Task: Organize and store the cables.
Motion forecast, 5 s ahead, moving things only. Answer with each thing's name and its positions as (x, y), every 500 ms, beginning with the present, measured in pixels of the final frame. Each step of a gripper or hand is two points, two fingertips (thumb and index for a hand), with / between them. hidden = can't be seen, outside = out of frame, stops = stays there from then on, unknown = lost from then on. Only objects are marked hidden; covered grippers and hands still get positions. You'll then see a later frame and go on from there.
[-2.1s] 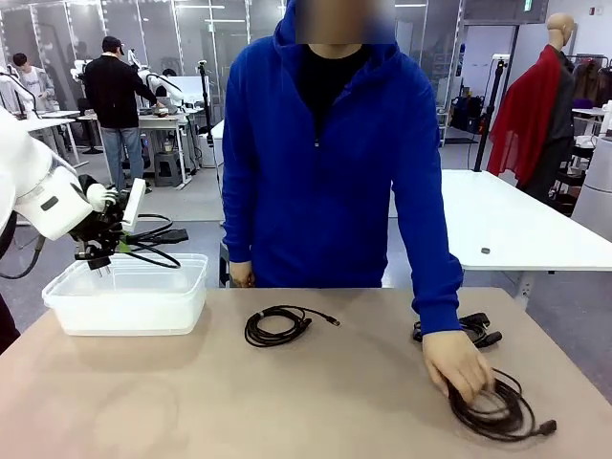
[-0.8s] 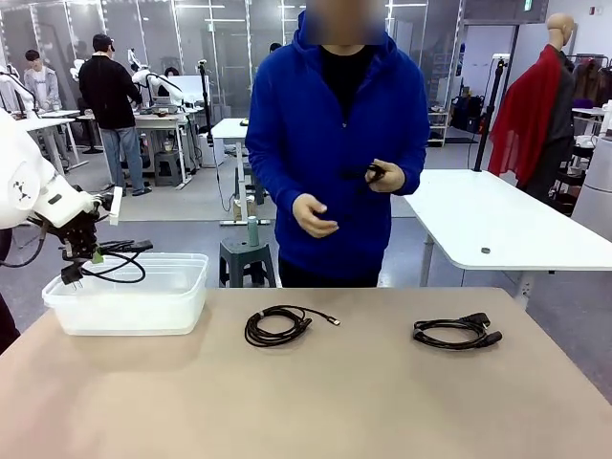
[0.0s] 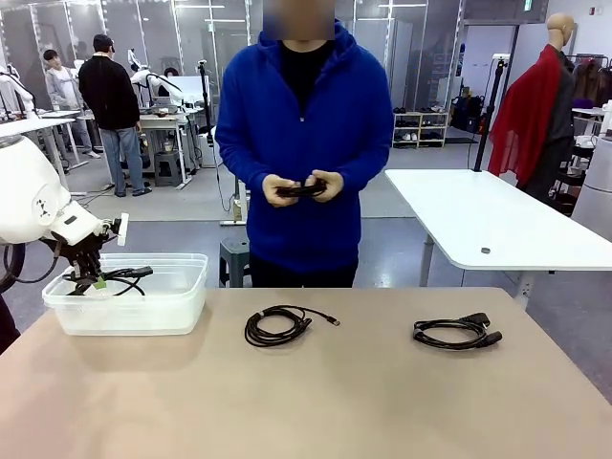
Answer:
black power cord: (107, 286) (108, 293) (110, 301) (111, 308) stops
thin black coiled cable: (301, 190) (297, 194) (292, 199) (288, 203) (294, 196) (299, 191) (302, 191) (305, 191) (309, 191) (314, 191) (318, 190)
hand on the left: (298, 184)/(296, 199) (289, 190)/(291, 203) (279, 196)/(286, 207) (270, 203)/(281, 210) (275, 195)/(288, 204) (291, 186)/(297, 197) (293, 187)/(301, 198) (295, 189)/(304, 199) (297, 191)/(307, 199) (300, 193)/(310, 200) (303, 195)/(312, 201)
hand on the right: (314, 172)/(307, 185) (307, 181)/(301, 194) (300, 190)/(295, 204) (293, 199)/(290, 213) (296, 192)/(295, 206) (319, 195)/(307, 200) (320, 194)/(307, 194) (320, 193)/(308, 189) (325, 191)/(309, 186) (332, 188)/(311, 186) (339, 185)/(313, 186)
robot's left gripper: (98, 288)/(99, 277) (97, 290)/(101, 268) (94, 291)/(99, 263) (91, 289)/(94, 261) (92, 290)/(95, 261) (92, 290)/(95, 261) (92, 290)/(95, 261) (104, 271)/(105, 242) (67, 240)/(72, 212) (20, 231)/(26, 202) outside

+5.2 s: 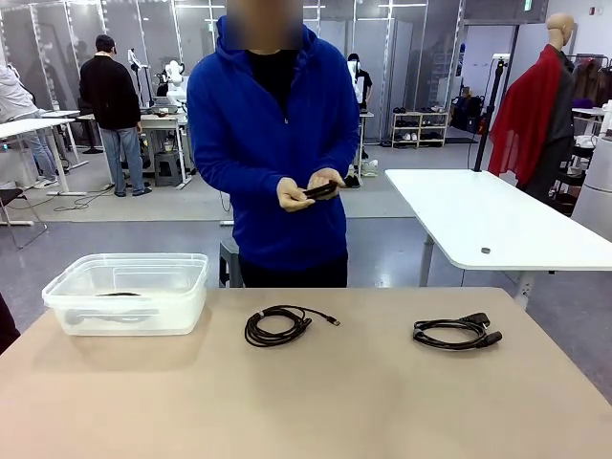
thin black coiled cable: (320, 190) (381, 185) (434, 181) (454, 181) (450, 173) (452, 175) (424, 177) (373, 182) (314, 186) (288, 189) (312, 191)
small grey cable tie: (486, 251) (486, 251) (486, 251) (486, 251) (486, 251) hidden hidden hidden hidden (278, 210) (293, 196)
hand on the left: (304, 196)/(314, 201) (377, 186)/(384, 193) (441, 180)/(444, 188) (464, 190)/(456, 196) (478, 236)/(481, 237) (464, 234)/(465, 240) (420, 185)/(426, 206) (367, 173)/(370, 191) (306, 184)/(309, 196) (275, 187)/(279, 201) (296, 176)/(295, 190)
hand on the right: (341, 184)/(314, 186) (389, 177)/(373, 184) (434, 172)/(426, 181) (459, 173)/(449, 179) (454, 165)/(440, 178) (457, 167)/(438, 181) (433, 167)/(417, 178) (377, 173)/(368, 181) (318, 174)/(312, 182) (297, 172)/(289, 181) (320, 174)/(311, 184)
robot's right gripper: outside outside outside (583, 313)/(594, 338) (505, 289)/(501, 302) (468, 286)/(450, 292) (438, 297)/(415, 302) (434, 313)/(408, 319) (438, 329)/(410, 335) (432, 335)/(410, 339) (423, 336)/(415, 338)

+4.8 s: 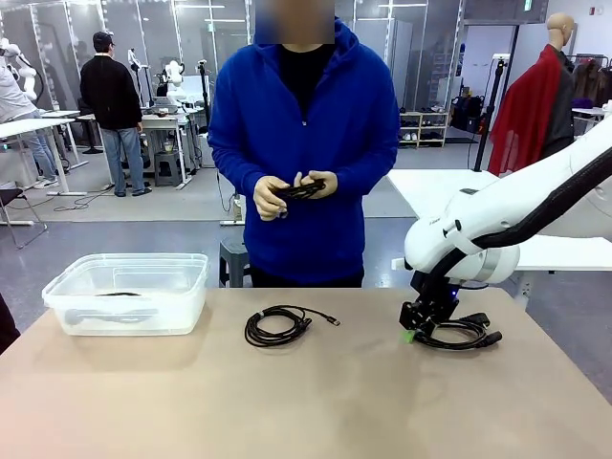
black power cord: (456, 333) (455, 329) (453, 326) (454, 326) (453, 322) (443, 309) (406, 323) (363, 347) (325, 369) stops
thin black coiled cable: (299, 190) (331, 192) (328, 188) (327, 187) (325, 189) (323, 189) (324, 189) (327, 185) stops
small grey cable tie: (283, 214) (307, 169) (328, 180) (316, 189) (312, 200) (314, 200) (315, 196) (315, 187) (322, 186) (327, 186) (330, 187)
hand on the left: (288, 186)/(285, 205) (308, 163)/(309, 168) (326, 175)/(324, 181) (318, 182)/(313, 189) (314, 190)/(313, 196) (314, 191)/(314, 196) (314, 186)/(315, 192) (314, 178)/(316, 184) (321, 179)/(320, 186) (326, 179)/(327, 186) (329, 180)/(329, 188)
hand on the right: (310, 173)/(301, 183) (335, 176)/(326, 186) (333, 172)/(329, 182) (330, 171)/(324, 181) (328, 173)/(321, 182) (327, 175)/(321, 184) (328, 180)/(322, 194) (333, 177)/(327, 192) (327, 175)/(327, 190) (330, 178)/(330, 191) (332, 180)/(331, 188)
robot's right gripper: (426, 336)/(412, 339) (420, 336)/(417, 337) (419, 332)/(416, 333) (420, 333)/(415, 335) (428, 322)/(423, 324) (419, 299)/(413, 301) (372, 321)/(366, 323) (330, 345)/(323, 347) (288, 377)/(281, 377) (291, 369)/(266, 369) (298, 356)/(266, 354)

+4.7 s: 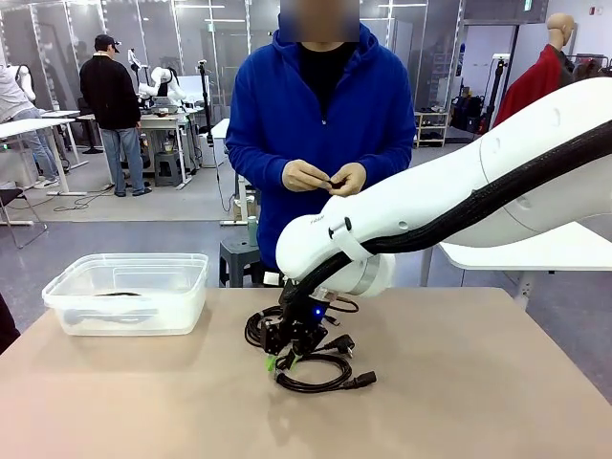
thin black coiled cable: (331, 182) (332, 184) (332, 184) (332, 182) (334, 175) (337, 164) (338, 161) stops
small grey cable tie: (329, 186) (330, 187) (329, 187) (329, 184) (330, 170) (331, 152) (331, 145) stops
hand on the left: (328, 179)/(330, 186) (329, 181)/(329, 189) (330, 181)/(329, 188) (329, 177)/(329, 185) (329, 163)/(329, 171) (331, 147)/(329, 154) (331, 142)/(329, 149) stops
hand on the right: (332, 180)/(331, 191) (333, 180)/(331, 186) (332, 179)/(331, 185) (330, 176)/(331, 182) (330, 163)/(332, 169) (332, 146)/(332, 154) (334, 141)/(332, 148) (335, 136)/(333, 142) (334, 139)/(334, 145) stops
robot's left gripper: outside outside outside outside outside outside (38, 244)/(52, 217) (120, 272)/(130, 250) (165, 297)/(172, 276) (169, 304)/(176, 283) (168, 302)/(175, 281)
robot's right gripper: (297, 363)/(261, 361) (305, 348)/(269, 346) (338, 332)/(306, 337) (399, 297)/(380, 306) (451, 273)/(443, 287) (514, 268)/(517, 292) (556, 283)/(570, 313) (561, 291)/(581, 328) stops

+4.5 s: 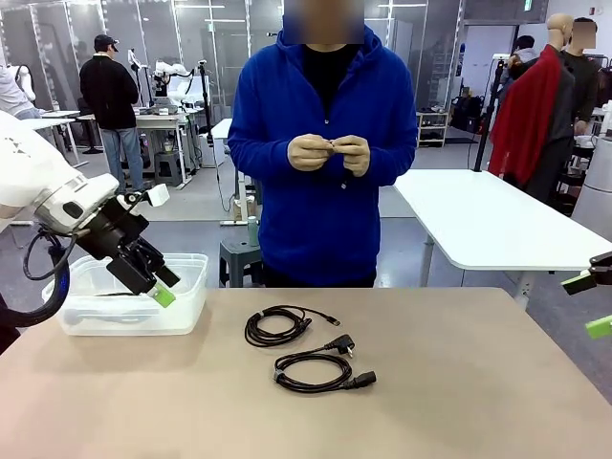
thin black coiled cable: (338, 161) (339, 158) (340, 156) (341, 154) (341, 152) (340, 150) (339, 148) (339, 146) (339, 146) (339, 155) (338, 171)
small grey cable tie: (331, 144) (332, 142) (333, 140) (335, 138) (335, 135) (335, 132) (335, 129) (336, 126) (336, 126) (335, 142) (333, 165)
hand on the left: (331, 144)/(329, 151) (331, 141)/(330, 147) (330, 137)/(331, 143) (330, 133)/(332, 140) (331, 130)/(332, 137) (333, 127)/(333, 134) (334, 124)/(333, 132) (335, 122)/(335, 129) (336, 123)/(335, 130) (334, 141)/(333, 148) (331, 162)/(335, 172)
hand on the right: (333, 142)/(335, 149) (334, 139)/(337, 146) (335, 136)/(339, 143) (337, 133)/(340, 141) (337, 131)/(339, 138) (337, 129)/(338, 136) (337, 126)/(338, 133) (337, 122)/(338, 129) (337, 121)/(338, 128) (335, 137)/(337, 144) (335, 162)/(335, 168)
robot's left gripper: (169, 304)/(176, 283) (168, 302)/(175, 281) (218, 310)/(217, 295) (254, 319)/(244, 304) (269, 321)/(251, 304) (281, 323)/(252, 310) (284, 327)/(241, 317) (285, 328)/(242, 317) (288, 340)/(243, 331) (297, 362)/(250, 357) (293, 373)/(246, 371)

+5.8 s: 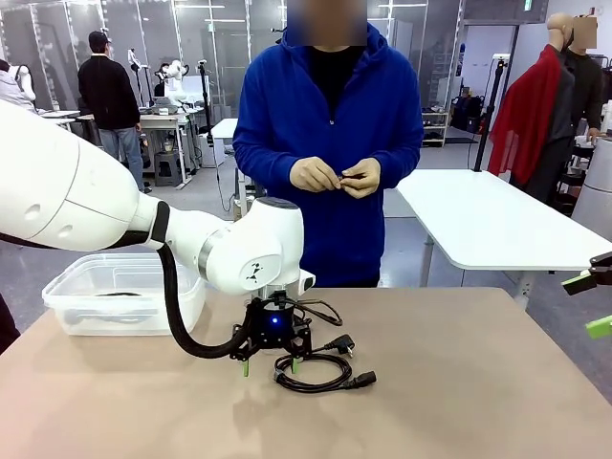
black power cord: (320, 369) (320, 369) (318, 368) (317, 368) (315, 367) (309, 364) (305, 362) (297, 353) (275, 330) (249, 308) (232, 301)
thin black coiled cable: (339, 181) (337, 204) (365, 237) (393, 270) (421, 303) (430, 336) (436, 356) stops
small grey cable tie: (339, 179) (334, 205) (367, 241) (400, 278) (433, 315) (441, 355) (446, 378) stops
hand on the left: (337, 178)/(339, 186) (329, 198)/(331, 210) outside outside outside outside outside outside outside outside (265, 276)/(258, 287)
hand on the right: (344, 172)/(342, 181) (346, 195)/(344, 209) (370, 226)/(372, 239) (394, 256)/(399, 268) (418, 287)/(427, 297) (421, 312)/(434, 317) (414, 304)/(420, 306) (389, 264)/(384, 269) (363, 253)/(367, 261) (370, 253)/(373, 261) (384, 275)/(384, 284)
robot's left gripper: (293, 372)/(248, 374) (273, 380)/(265, 381) (271, 381)/(270, 381) (275, 380)/(268, 380) (276, 364)/(269, 364) (269, 352)/(261, 352) (269, 352)/(261, 352) (269, 347)/(261, 347) (246, 305)/(239, 303) (221, 279)/(214, 277) (207, 270)/(200, 267)

